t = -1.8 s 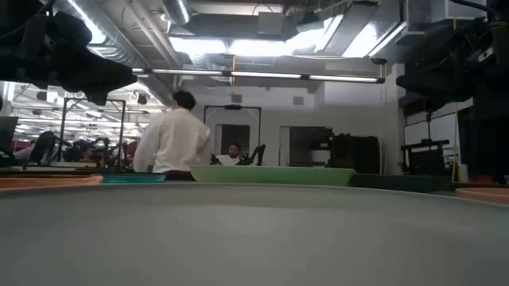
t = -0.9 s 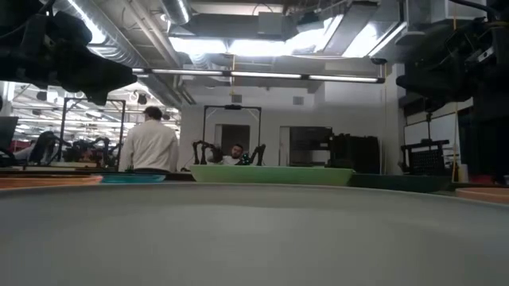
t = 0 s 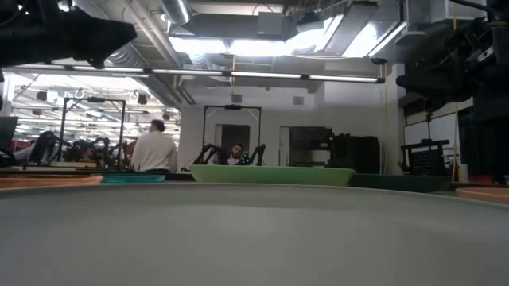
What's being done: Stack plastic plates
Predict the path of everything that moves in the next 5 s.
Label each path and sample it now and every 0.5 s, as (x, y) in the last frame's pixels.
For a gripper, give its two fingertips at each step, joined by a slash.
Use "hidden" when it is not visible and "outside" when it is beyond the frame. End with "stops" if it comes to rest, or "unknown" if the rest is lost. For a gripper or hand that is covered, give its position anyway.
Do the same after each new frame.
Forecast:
light green plate: (272, 178) (272, 178) (272, 178) (272, 178) (272, 178) (272, 178) (272, 178) (272, 178) (276, 178) (273, 167) (262, 128)
robot's right gripper: (397, 81)/(396, 81) (392, 70)/(392, 70) (372, 82)/(372, 82) (340, 98)/(340, 98) (312, 125)/(321, 130) (304, 149)/(314, 153) (303, 167)/(313, 170) (303, 171)/(309, 173) (305, 171)/(305, 171) (295, 146)/(295, 146) (278, 113)/(278, 113)

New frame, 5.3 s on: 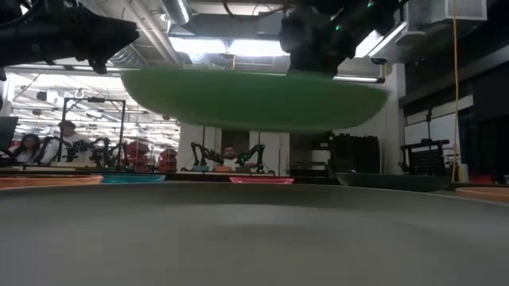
light green plate: (254, 100) (269, 119) (264, 204) (262, 189) stops
robot's left gripper: (138, 33)/(136, 26) (139, 35)/(136, 28) (140, 39)/(137, 32) (140, 41)/(138, 34) stops
robot's right gripper: (275, 99)/(275, 99) (271, 118)/(271, 118) (274, 163)/(274, 163) (278, 153)/(279, 159) (325, 101)/(325, 106) (352, 94)/(354, 97) (375, 133)/(381, 132) (392, 150)/(399, 150) (401, 164)/(408, 165) (405, 183)/(412, 183) (400, 180)/(400, 180)

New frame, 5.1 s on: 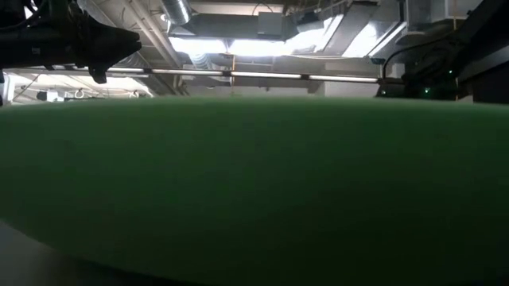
dark green plate: hidden hidden hidden hidden (331, 52) (301, 55) (274, 60) (260, 77) hidden hidden hidden
robot's right gripper: (394, 179)/(395, 179) (374, 165)/(374, 165) (350, 151)/(350, 151) (333, 125)/(333, 125) (325, 98)/(325, 98) (290, 104)/(290, 104) (267, 140)/(267, 140) (269, 157)/(269, 157) (273, 162)/(273, 166) (285, 144)/(284, 153) (348, 114)/(345, 122)

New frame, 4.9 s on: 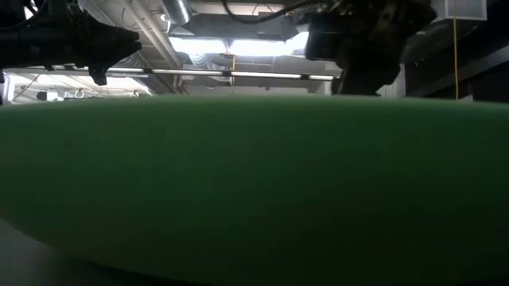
robot's right gripper: (336, 118)/(333, 126) (413, 129)/(407, 134) (451, 147)/(445, 151) (479, 184)/(471, 184) (489, 185)/(471, 186) (493, 204)/(474, 202) (494, 213)/(482, 211) (486, 210)/(485, 210) (468, 178)/(468, 178) (438, 149)/(438, 149) (396, 107)/(396, 107)

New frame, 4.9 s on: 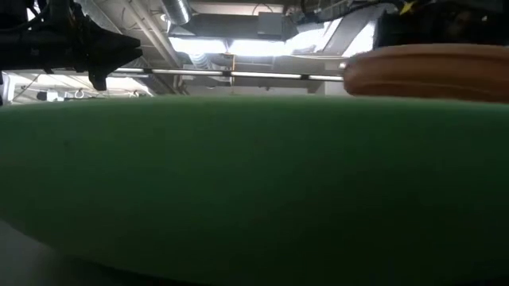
orange plate: (441, 75) (405, 56) (369, 36) (334, 16) (309, 38) (293, 62) (309, 67) hidden hidden hidden hidden
robot's right gripper: (404, 112)/(404, 112) (358, 91)/(358, 91) (321, 80)/(321, 80) (283, 49)/(283, 50) (273, 88)/(273, 88) (279, 129)/(279, 129) (286, 137)/(286, 137) (287, 145)/(287, 152) (292, 115)/(291, 120) (297, 130)/(297, 129) (295, 141)/(296, 139)

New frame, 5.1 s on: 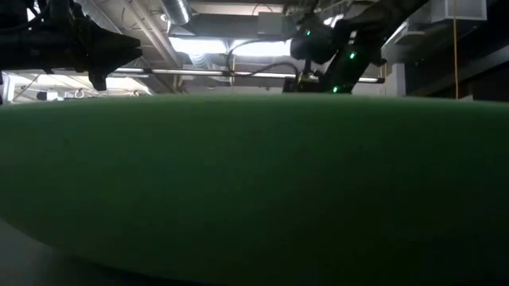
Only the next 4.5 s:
translucent pink plate: hidden hidden hidden hidden hidden hidden hidden hidden (248, 77) (258, 79)
robot's right gripper: (293, 148)/(293, 145) (279, 167)/(279, 163) (271, 172)/(271, 168) (269, 181)/(269, 177) (270, 181)/(270, 180) (265, 168)/(265, 168) (249, 123)/(249, 123) (255, 96)/(255, 96) (303, 44)/(303, 44) (356, 123)/(355, 123)

